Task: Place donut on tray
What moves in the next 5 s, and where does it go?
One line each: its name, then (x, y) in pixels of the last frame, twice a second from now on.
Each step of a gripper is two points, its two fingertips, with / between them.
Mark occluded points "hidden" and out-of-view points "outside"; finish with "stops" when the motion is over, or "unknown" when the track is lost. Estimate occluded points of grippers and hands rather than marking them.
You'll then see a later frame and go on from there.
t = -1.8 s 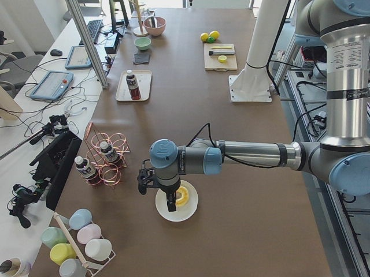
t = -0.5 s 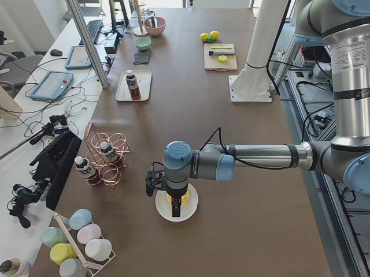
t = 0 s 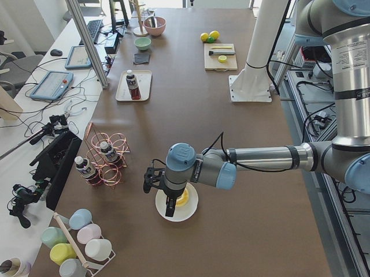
white round plate: (177, 201) (177, 201) (177, 201) (177, 201) (177, 201) (177, 201) (177, 201) (177, 201) (177, 201) (177, 198) (175, 189)
yellow donut: (178, 196) (178, 196) (178, 196) (178, 196) (178, 195) (177, 195) (177, 194) (177, 194) (178, 194) (178, 193) (177, 184)
robot's left gripper: (168, 212)/(172, 191) (166, 204)/(171, 184) (166, 207)/(171, 187) (166, 219)/(172, 198) (165, 227)/(171, 207) (171, 230)/(175, 212) (177, 229)/(180, 213) (175, 228)/(178, 213) (169, 224)/(171, 209) (169, 223)/(171, 210) (170, 216)/(170, 215)
robot's right gripper: (190, 7)/(191, 2) (190, 7)/(191, 2) (189, 5)/(189, 1) (187, 5)/(186, 2) (186, 10)/(186, 6) (185, 16)/(185, 12) stops

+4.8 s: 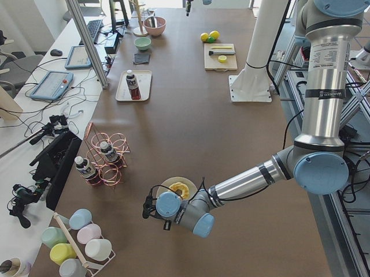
white round plate: (177, 197) (172, 178) (168, 159) (166, 138) (172, 115) (178, 91) (184, 72) (186, 69) stops
yellow donut: (179, 192) (173, 173) (168, 154) (166, 134) (172, 112) (178, 90) (183, 73) (186, 70) stops
robot's left gripper: (169, 219)/(171, 213) (169, 210)/(169, 209) (162, 186)/(162, 185) (166, 156)/(166, 155) (175, 128)/(175, 128) (180, 100)/(180, 99) (192, 82)/(192, 81) (194, 79)/(194, 78) stops
robot's right gripper: (185, 17)/(185, 12) (185, 17)/(185, 12) (185, 17)/(185, 12) (183, 16)/(183, 12) (180, 23)/(182, 21) (177, 36)/(180, 34) (178, 49)/(182, 47) (187, 54)/(190, 51) (191, 59)/(193, 56) (192, 61)/(193, 58) (191, 62)/(192, 61)

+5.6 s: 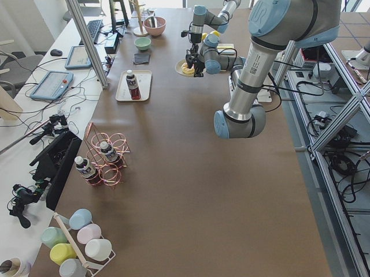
white round plate: (188, 68) (187, 69) (185, 69) (167, 70) (148, 71) (136, 74) (130, 79) (132, 81) stops
yellow donut: (188, 69) (185, 70) (181, 72) (162, 71) (143, 71) (130, 74) (124, 79) (127, 82) stops
robot's left gripper: (195, 77)/(195, 77) (195, 82)/(193, 73) (191, 89)/(189, 77) (186, 106)/(186, 93) (181, 127)/(183, 113) (181, 134)/(183, 119) (180, 135)/(183, 120) (179, 135)/(181, 121) (177, 139)/(180, 124) (168, 164)/(174, 147) (160, 191)/(168, 172)
robot's right gripper: (192, 62)/(192, 62) (192, 61)/(192, 61) (191, 61)/(191, 61) (178, 59)/(178, 59) (157, 64)/(157, 64) (142, 71)/(143, 71) (138, 74)/(141, 73) (138, 70)/(145, 68) (151, 58)/(156, 55) (164, 34)/(166, 30) (174, 12)/(174, 8)

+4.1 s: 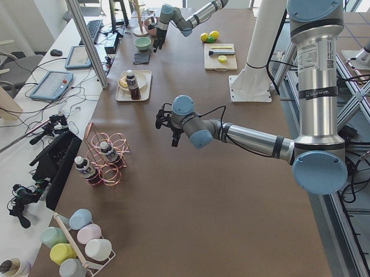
robot's left gripper: (175, 144)/(178, 128) (166, 171)/(172, 154) (159, 195)/(167, 176) (164, 208)/(171, 187) (167, 214)/(173, 192) (169, 217)/(174, 195) (171, 222)/(175, 200) (171, 224)/(176, 201) stops
robot's right gripper: (153, 53)/(158, 50) (168, 28)/(169, 24) (176, 9)/(176, 4) (181, 1)/outside (184, 2)/outside stops

